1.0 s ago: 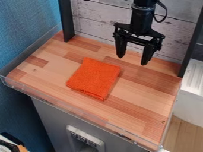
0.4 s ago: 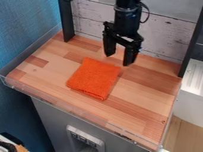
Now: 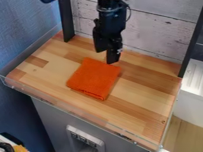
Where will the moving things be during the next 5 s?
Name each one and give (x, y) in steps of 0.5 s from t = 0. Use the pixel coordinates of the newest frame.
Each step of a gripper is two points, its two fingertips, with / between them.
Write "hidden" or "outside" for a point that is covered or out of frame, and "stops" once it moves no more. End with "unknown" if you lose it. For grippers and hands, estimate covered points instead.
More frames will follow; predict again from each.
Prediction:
orange folded cloth: (94, 78) (94, 78) (94, 78) (94, 78) (95, 79) (97, 80) (100, 84) stops
black robot gripper: (100, 52)/(111, 63) (93, 50)/(98, 61) (91, 55)/(91, 66) (92, 64)/(91, 75) (93, 70)/(94, 81) (94, 74)/(101, 82) (97, 74)/(110, 80) (104, 57)/(123, 64) (110, 41)/(136, 47) (113, 39)/(139, 44) (115, 37)/(141, 43)

